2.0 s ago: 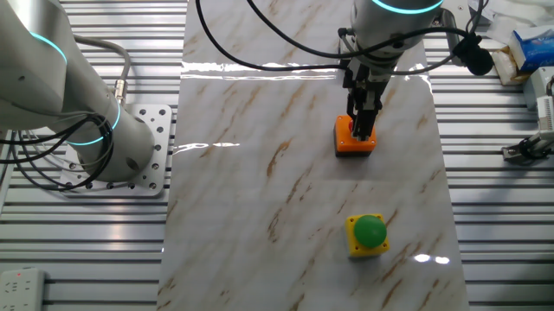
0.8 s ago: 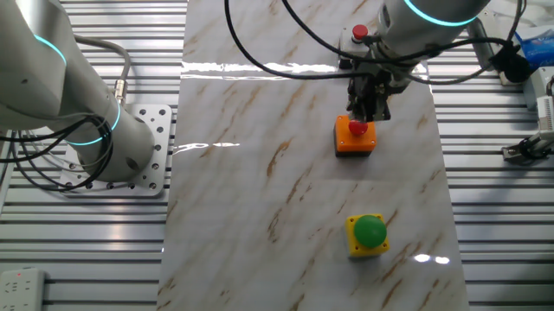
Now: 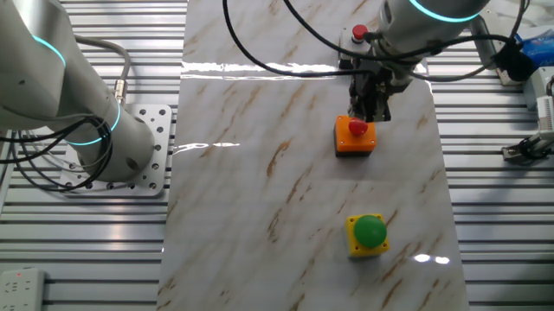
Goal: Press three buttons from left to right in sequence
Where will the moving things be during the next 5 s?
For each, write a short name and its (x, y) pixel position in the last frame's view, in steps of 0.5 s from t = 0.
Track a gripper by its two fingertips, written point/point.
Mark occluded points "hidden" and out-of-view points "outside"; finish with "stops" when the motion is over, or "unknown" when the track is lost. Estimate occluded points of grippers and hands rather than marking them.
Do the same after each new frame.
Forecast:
gripper: (353, 116)/(353, 116) (347, 157)/(347, 157) (352, 193)/(352, 193) (365, 212)/(365, 212) (363, 224)/(363, 224) (368, 230)/(368, 230) stops

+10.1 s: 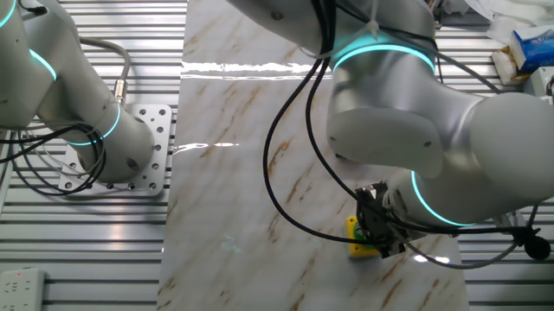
gripper: (362, 230)/(362, 230) (365, 231)/(365, 231) (364, 231)/(364, 231) (363, 228)/(363, 228) (363, 221)/(363, 221) (367, 212)/(367, 212) (367, 208)/(367, 208) stops

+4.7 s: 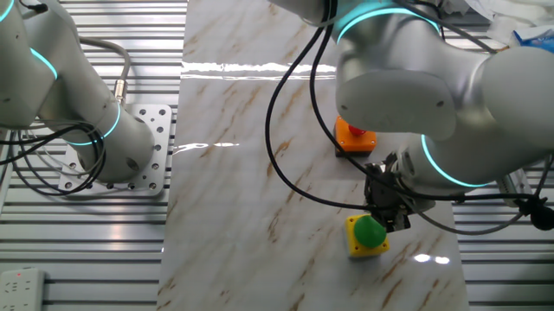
gripper: (369, 208)/(369, 208) (370, 201)/(370, 201) (372, 191)/(372, 191) (377, 160)/(377, 160) (381, 130)/(381, 130) (379, 129)/(379, 129) (369, 124)/(369, 124) (361, 126)/(361, 126) (361, 126)/(361, 126) (360, 122)/(360, 122) (357, 122)/(357, 122)

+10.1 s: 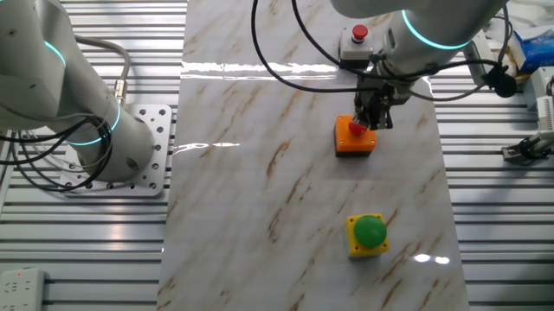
gripper: (357, 121)/(357, 121) (357, 122)/(357, 122) (357, 122)/(357, 122) (358, 122)/(358, 122) (358, 122)/(358, 122) (358, 122)/(358, 122) (357, 122)/(357, 122) (357, 122)/(357, 122) (359, 117)/(359, 117) (360, 112)/(360, 112) (360, 86)/(360, 86)

